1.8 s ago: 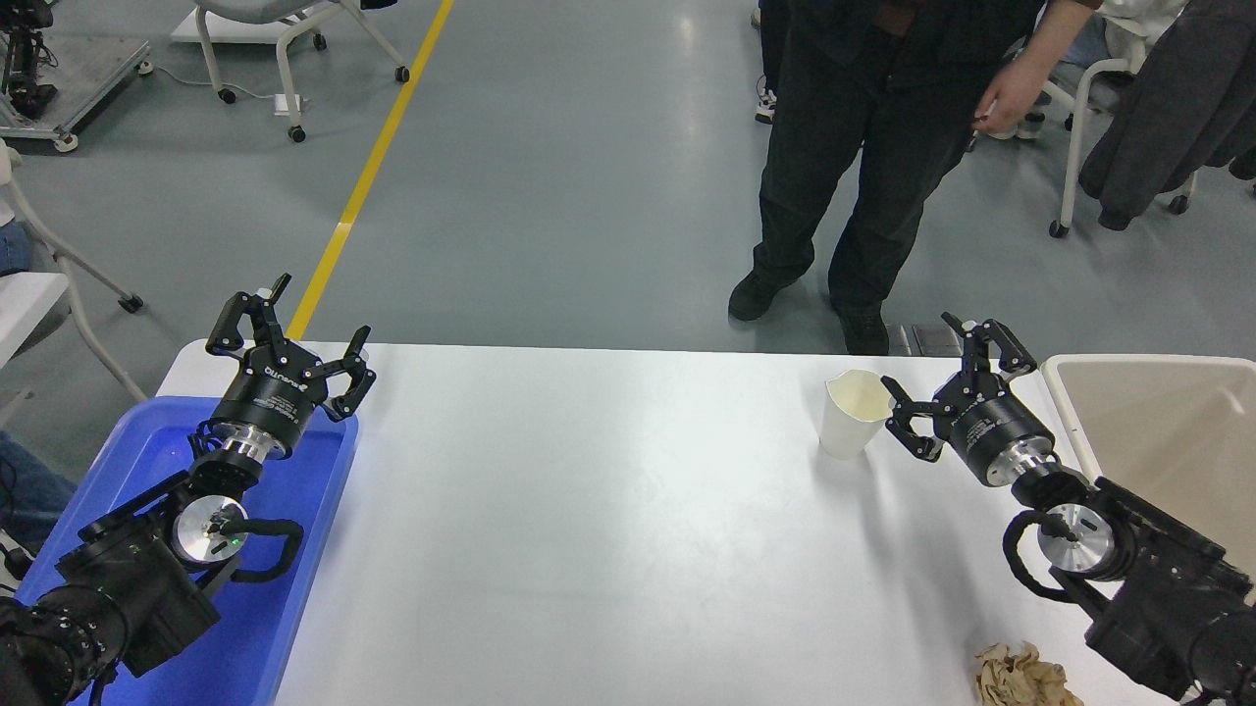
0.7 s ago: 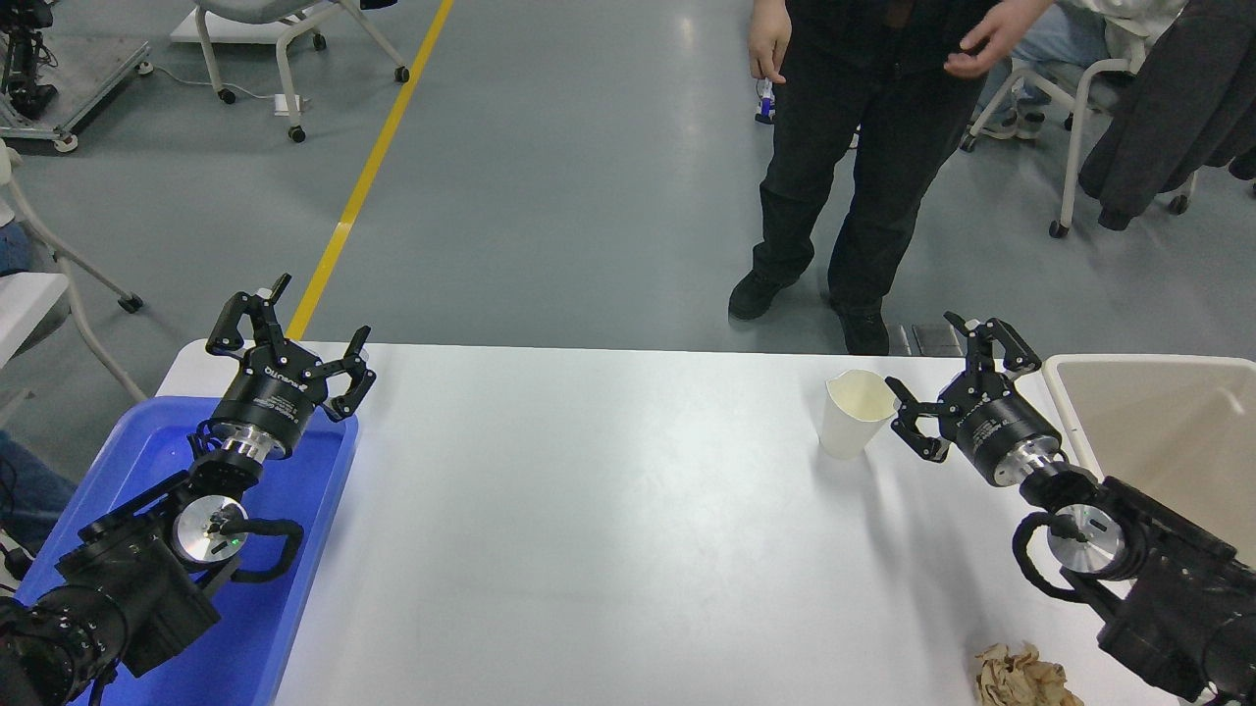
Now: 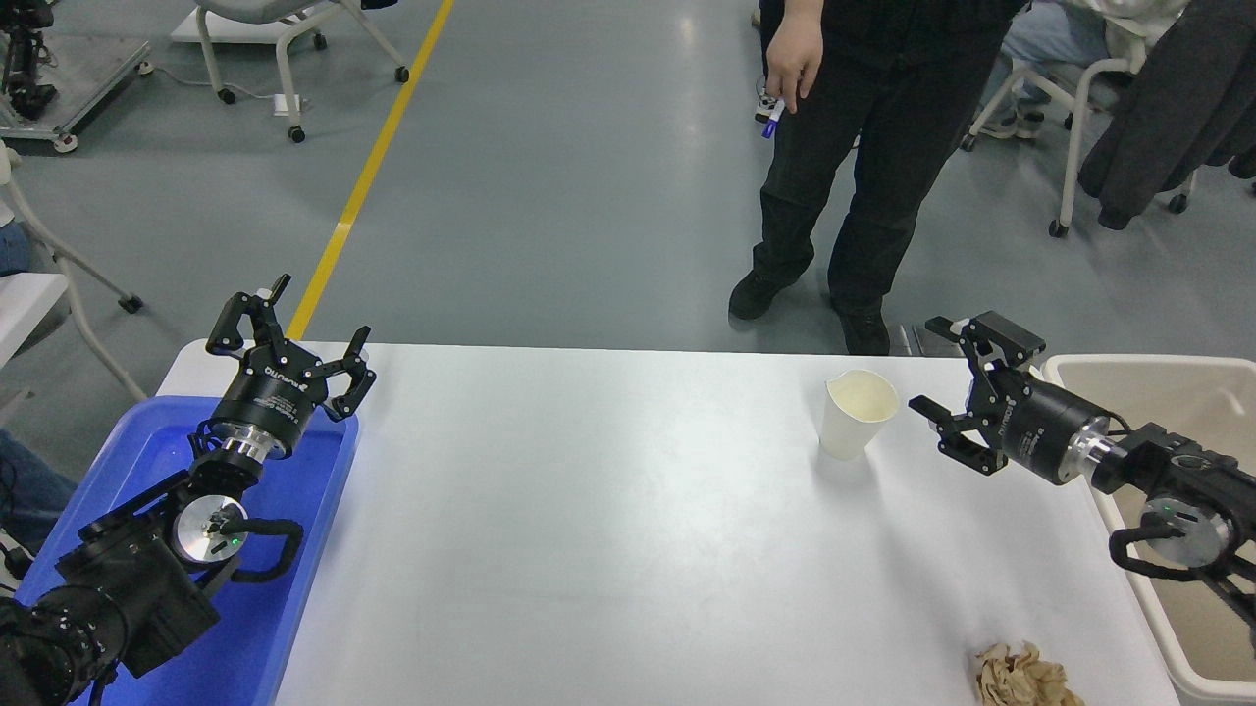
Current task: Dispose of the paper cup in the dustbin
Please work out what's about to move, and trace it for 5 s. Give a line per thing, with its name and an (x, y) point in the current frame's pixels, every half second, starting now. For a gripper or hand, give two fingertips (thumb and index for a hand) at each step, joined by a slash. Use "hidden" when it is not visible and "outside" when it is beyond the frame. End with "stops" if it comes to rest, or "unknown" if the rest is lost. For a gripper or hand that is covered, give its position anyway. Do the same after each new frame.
white paper cup: (854, 414) (854, 414) (854, 414) (854, 414) (854, 414) (854, 414) (849, 412) (831, 410) (813, 406) (830, 360) (886, 310)
white marker with blue cap: (775, 114) (739, 80) (782, 48) hidden hidden hidden hidden hidden hidden hidden hidden
human hand on the left: (805, 92)/(791, 108) (756, 66)/(736, 88) (787, 40)/(765, 57) outside outside outside outside outside outside outside outside
human hand on the right: outside outside (924, 8)/(930, 41) (1010, 62)/(1025, 90) (1082, 106)/(1102, 130) (1081, 109)/(1096, 131) (1076, 108)/(1092, 130) (1069, 109)/(1082, 130) (1060, 110)/(1072, 133) (1025, 80)/(1034, 97) (987, 81)/(990, 97)
robot's right gripper: (930, 316)/(912, 388) (858, 381)/(880, 438) (843, 403)/(888, 447) (844, 390)/(896, 430) (829, 385)/(884, 421) (830, 387)/(880, 416) (842, 390)/(877, 409) (855, 397)/(855, 397) (845, 399)/(845, 399) (857, 360)/(857, 360) (917, 304)/(917, 304)

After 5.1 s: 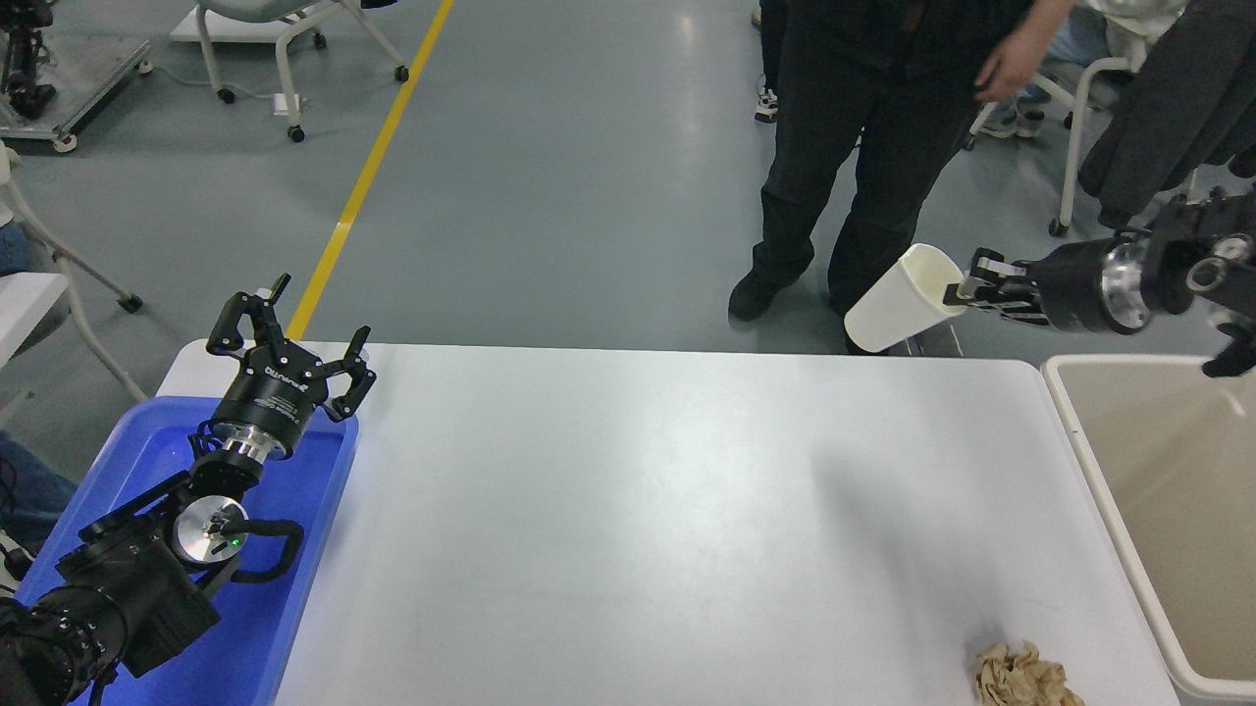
white paper cup: (903, 298) (1052, 273) (1179, 302) (1245, 351) (1253, 414) (1243, 467) hidden hidden hidden hidden hidden
white marker with blue cap: hidden hidden hidden hidden (985, 22) (796, 58) (737, 72) (776, 86) (796, 93) (785, 91) (781, 92)
human hand on the left: outside outside outside outside (975, 2)/(956, 8) (815, 41)/(797, 52) (760, 54)/(744, 57) (794, 63)/(779, 69) (814, 68)/(803, 77) (806, 70)/(796, 80) (803, 69)/(793, 80)
human hand on the right: (977, 84)/(979, 100) (1012, 90)/(1018, 108) (1006, 86)/(1005, 104) (999, 83)/(997, 100) (1001, 84)/(999, 101) (1006, 84)/(1004, 103) (996, 89)/(997, 105) (1005, 89)/(1003, 107) (996, 91)/(999, 108) stops
robot's right gripper: (942, 292)/(942, 292) (1099, 266)/(1099, 266) outside outside outside outside outside/(1246, 561) outside/(1227, 552) (1160, 341)/(1115, 409) (974, 242)/(940, 313) (852, 209)/(824, 282)

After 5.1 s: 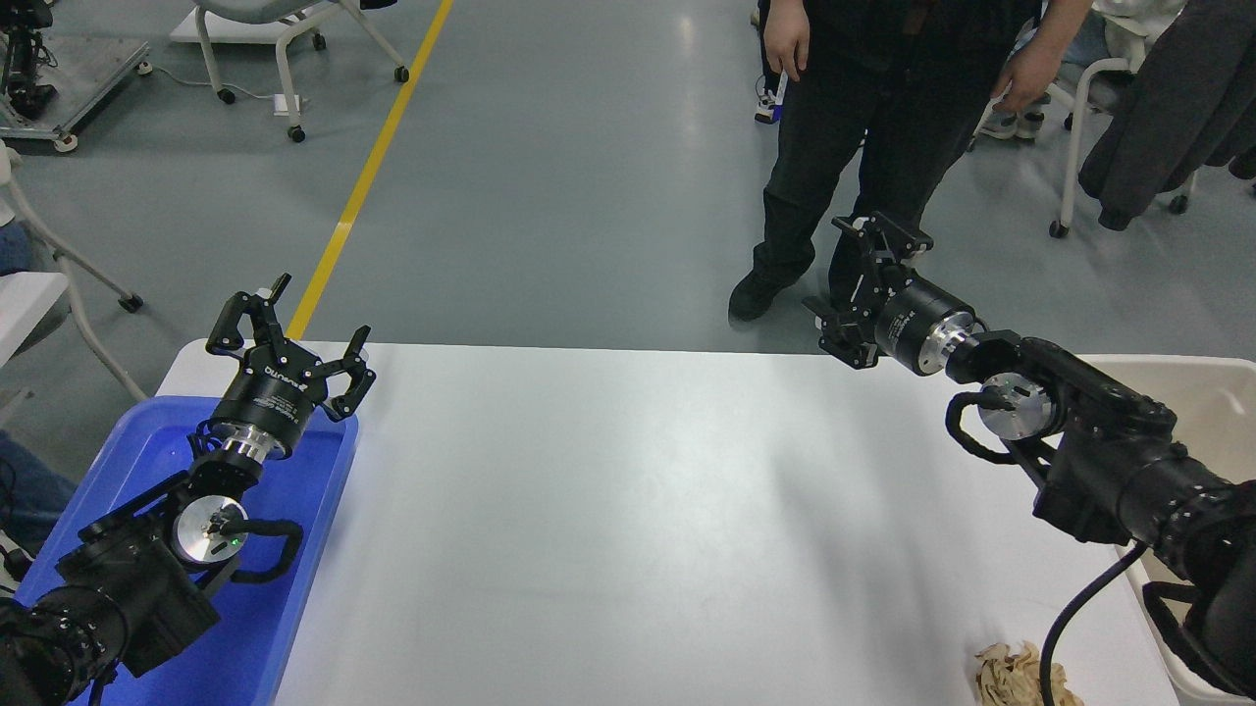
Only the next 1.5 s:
robot's right gripper: (836, 215)/(806, 288) (834, 222)/(786, 290) (869, 232)/(813, 292) (875, 252)/(826, 315)

